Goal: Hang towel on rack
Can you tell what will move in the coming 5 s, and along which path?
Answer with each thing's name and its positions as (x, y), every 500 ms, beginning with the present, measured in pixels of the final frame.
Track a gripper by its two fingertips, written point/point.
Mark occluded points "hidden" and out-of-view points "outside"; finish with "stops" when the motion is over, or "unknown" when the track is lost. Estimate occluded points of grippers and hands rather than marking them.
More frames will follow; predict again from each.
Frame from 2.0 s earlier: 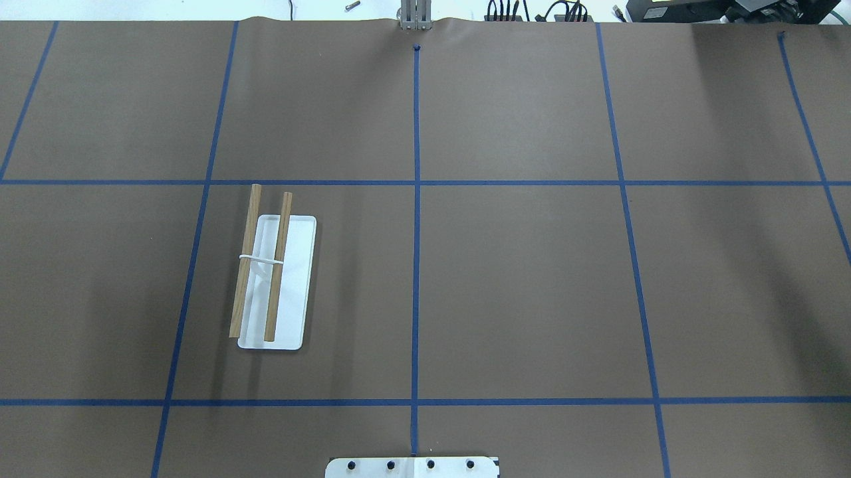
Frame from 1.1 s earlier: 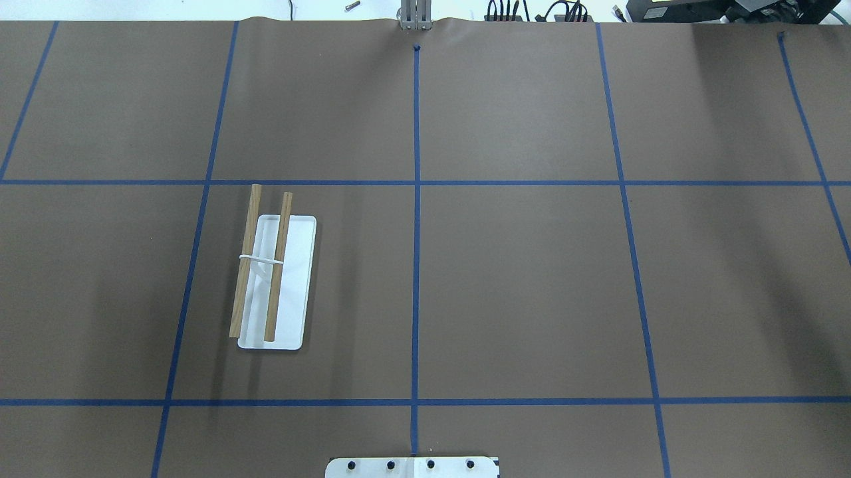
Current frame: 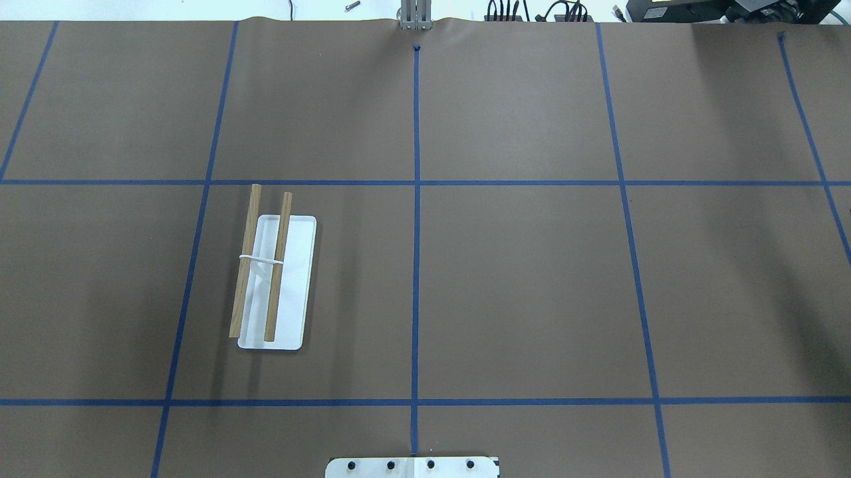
robot's left gripper: outside outside outside outside outside outside outside outside outside outside/(8, 98) (58, 89)/(93, 53)
robot's right gripper: outside outside outside outside outside outside outside outside outside (819, 78)/(822, 79) (673, 47)/(676, 49)

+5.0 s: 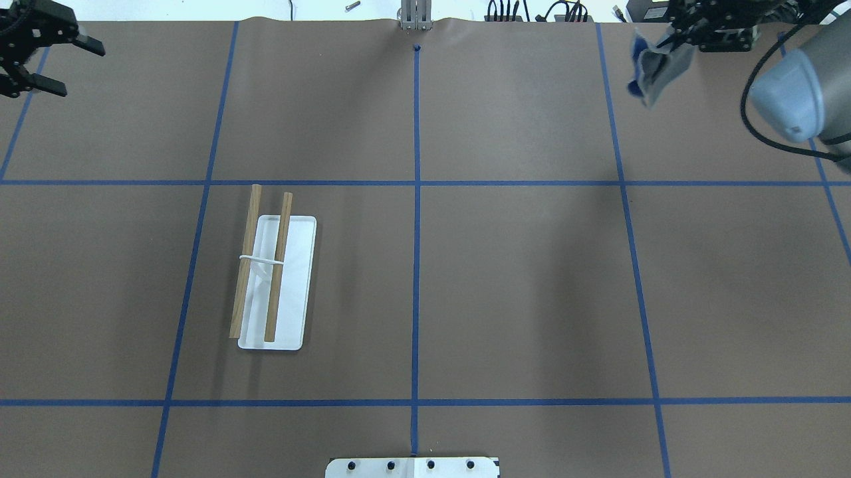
grey and blue towel: (660, 68) (560, 88) (484, 105) (444, 107) (405, 109) (386, 115) (372, 114) (370, 114) (374, 118) (385, 130) (378, 160)
robot's left gripper: (66, 89)/(101, 52) (170, 90)/(197, 39) (234, 105)/(243, 41) (287, 135)/(288, 68) (327, 161)/(321, 93) (343, 161)/(336, 92) (349, 159)/(342, 91) (354, 150)/(347, 96) (355, 122)/(354, 114) stops
robot's right gripper: (661, 48)/(663, 50) (550, 67)/(553, 70) (475, 83)/(478, 85) (424, 91)/(427, 94) (398, 86)/(401, 89) (379, 93)/(382, 96) (367, 91)/(370, 94) (365, 92)/(368, 95) (365, 92)/(368, 96) (366, 92)/(375, 103) (385, 80)/(428, 135)

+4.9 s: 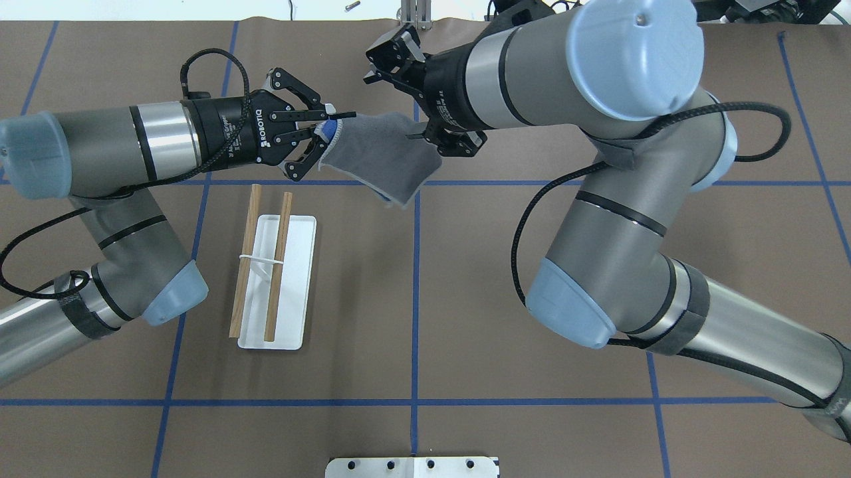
grey and blue towel: (380, 155) (371, 179) (344, 234) (303, 265) (266, 262) (253, 243) (247, 231) (268, 234) (279, 235) stops
robot's left gripper: (354, 118)/(353, 115) (353, 136)/(353, 134) (344, 219)/(345, 217) (264, 240)/(264, 239) (232, 232)/(233, 231) (204, 207)/(205, 206) (182, 202)/(183, 201) (177, 206)/(180, 204) (157, 218)/(174, 201) (108, 207)/(134, 190) outside/(44, 163)
robot's right gripper: (375, 81)/(410, 127) (436, 91)/(479, 144) (496, 97)/(537, 145) (540, 93)/(580, 140) (585, 91)/(626, 133) (632, 103)/(677, 136) (676, 125)/(724, 150) (684, 129)/(733, 153) (689, 125)/(737, 150) (709, 124)/(759, 146) (774, 131)/(828, 140)

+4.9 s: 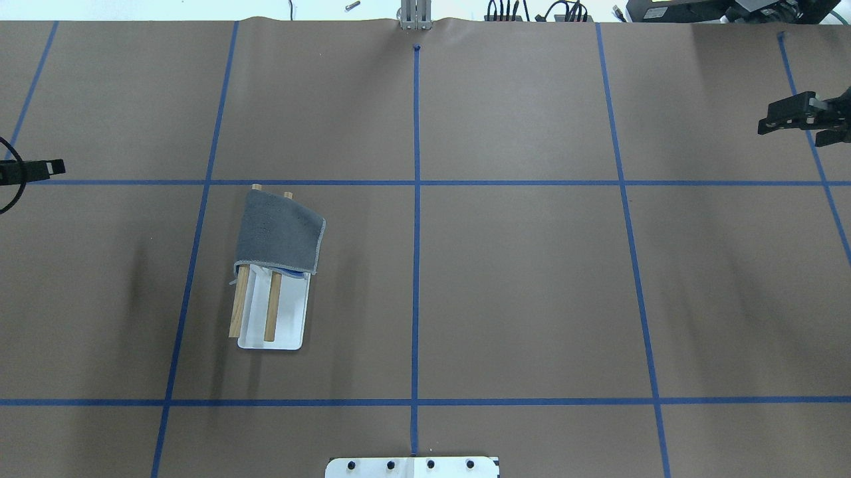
robot's left gripper: (21, 168)/(63, 167) outside outside outside outside outside outside stops
robot's right gripper: (760, 129)/(814, 141) (836, 152)/outside outside outside outside outside outside outside outside outside outside

